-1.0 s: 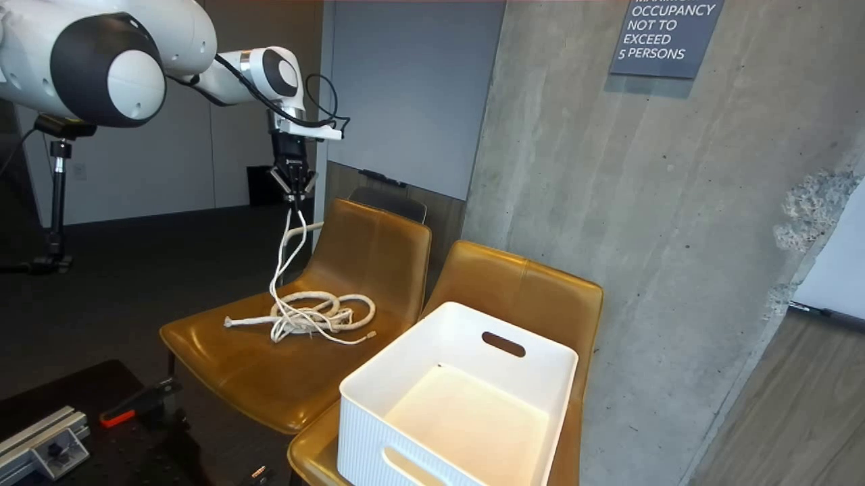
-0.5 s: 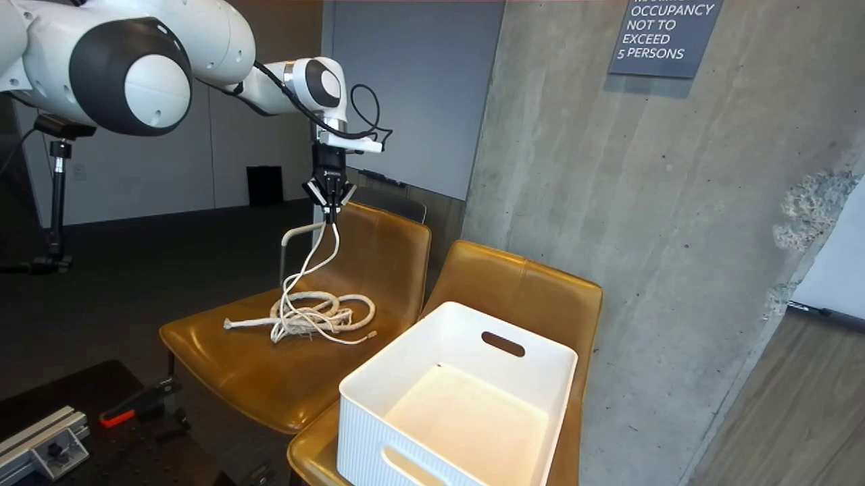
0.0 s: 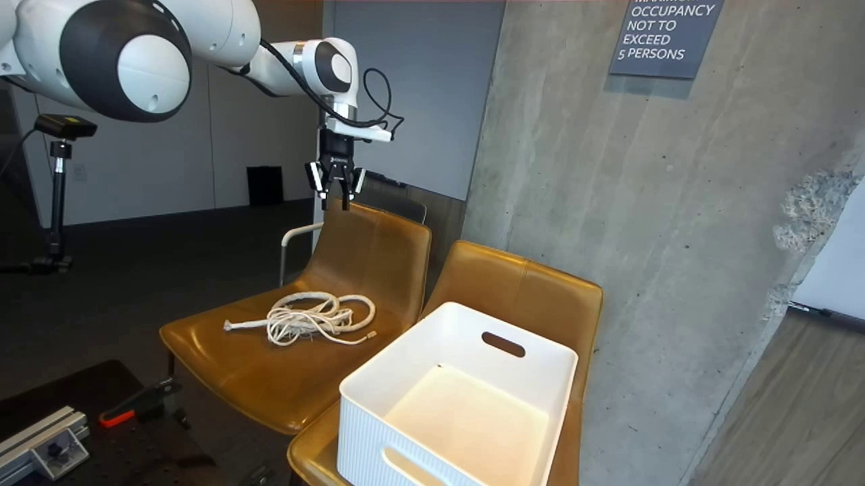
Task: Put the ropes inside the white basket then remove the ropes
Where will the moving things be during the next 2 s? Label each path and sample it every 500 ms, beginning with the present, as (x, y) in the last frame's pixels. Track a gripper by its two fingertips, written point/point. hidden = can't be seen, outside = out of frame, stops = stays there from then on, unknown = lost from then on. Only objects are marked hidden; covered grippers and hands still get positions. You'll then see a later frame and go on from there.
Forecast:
gripper: (347, 210)/(329, 209) (414, 193)/(378, 193) (447, 208)/(408, 210) (448, 214)/(405, 218) (447, 216)/(404, 220)

